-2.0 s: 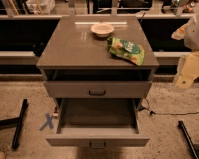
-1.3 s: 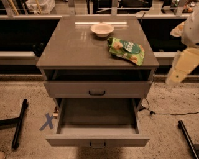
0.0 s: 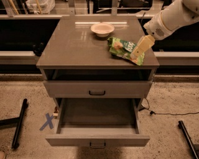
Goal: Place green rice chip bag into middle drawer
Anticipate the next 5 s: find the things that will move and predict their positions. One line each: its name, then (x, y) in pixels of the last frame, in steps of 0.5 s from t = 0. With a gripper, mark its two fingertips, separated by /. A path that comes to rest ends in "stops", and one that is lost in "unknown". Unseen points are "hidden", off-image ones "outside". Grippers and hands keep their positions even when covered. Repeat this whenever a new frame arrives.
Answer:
green rice chip bag: (126, 50) (126, 50) (126, 50) (126, 50) (126, 50) (126, 50) (126, 48) (129, 45) (130, 44) (134, 50) (134, 67)
robot gripper: (132, 57)/(133, 50) (127, 56)/(128, 48) (121, 55)/(123, 47) (119, 56)/(121, 45) (117, 55)/(120, 43) (117, 52)/(119, 44) (120, 49)/(122, 43) (125, 45)/(126, 39) (127, 44)/(127, 38) (132, 51)/(132, 44) (133, 67)/(133, 60)

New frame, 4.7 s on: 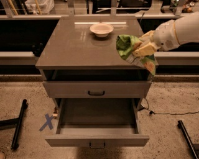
green rice chip bag: (136, 53) (134, 74) (132, 83) (129, 89) (126, 98) (125, 103) (124, 108) (123, 114) (121, 115) (119, 116) (116, 117)
robot gripper: (134, 54)/(135, 47) (132, 74)/(132, 67) (130, 83)/(130, 76) (128, 89)/(128, 82) (124, 98)/(124, 92) (123, 103)/(123, 97) (121, 108)/(122, 102) (120, 113)/(120, 107) (118, 115)/(118, 109) (115, 115)/(116, 109) (112, 115)/(112, 110)

